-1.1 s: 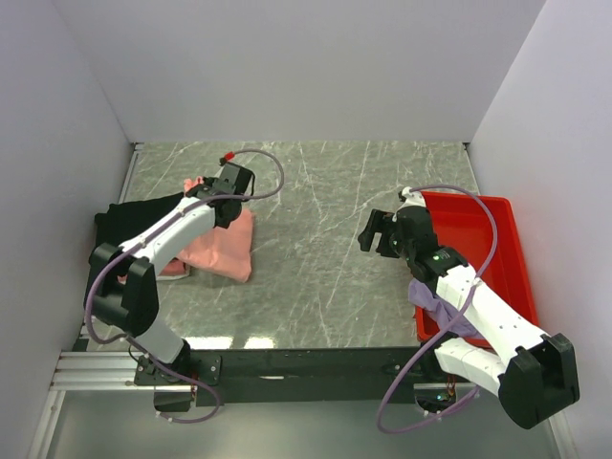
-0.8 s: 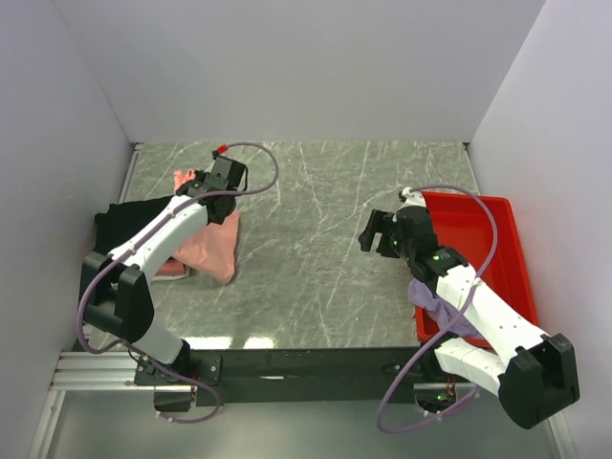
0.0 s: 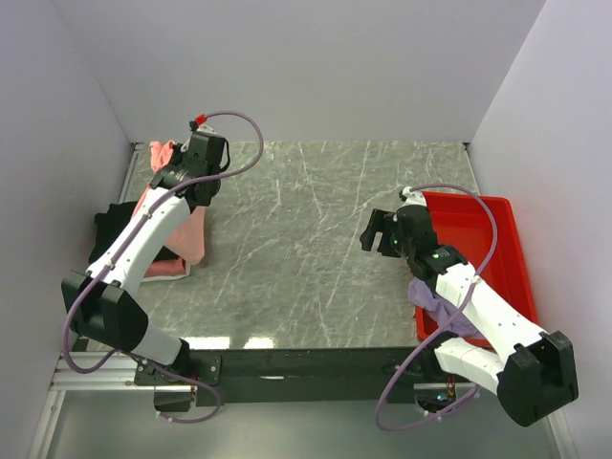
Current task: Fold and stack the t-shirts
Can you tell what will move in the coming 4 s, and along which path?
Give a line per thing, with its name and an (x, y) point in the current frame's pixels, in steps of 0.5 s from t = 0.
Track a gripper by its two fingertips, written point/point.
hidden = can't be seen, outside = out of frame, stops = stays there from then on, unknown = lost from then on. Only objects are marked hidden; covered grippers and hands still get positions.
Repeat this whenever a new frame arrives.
folded salmon pink t-shirt: (173, 212) (157, 210) (139, 217) (138, 224) stops
robot's left gripper: (162, 178)/(162, 178) (134, 180)/(135, 180) (104, 195)/(105, 195) (91, 194)/(115, 198) (71, 167)/(108, 160) (110, 166)/(140, 139) (186, 233)/(215, 212) (200, 252)/(228, 235) (202, 246)/(230, 231)

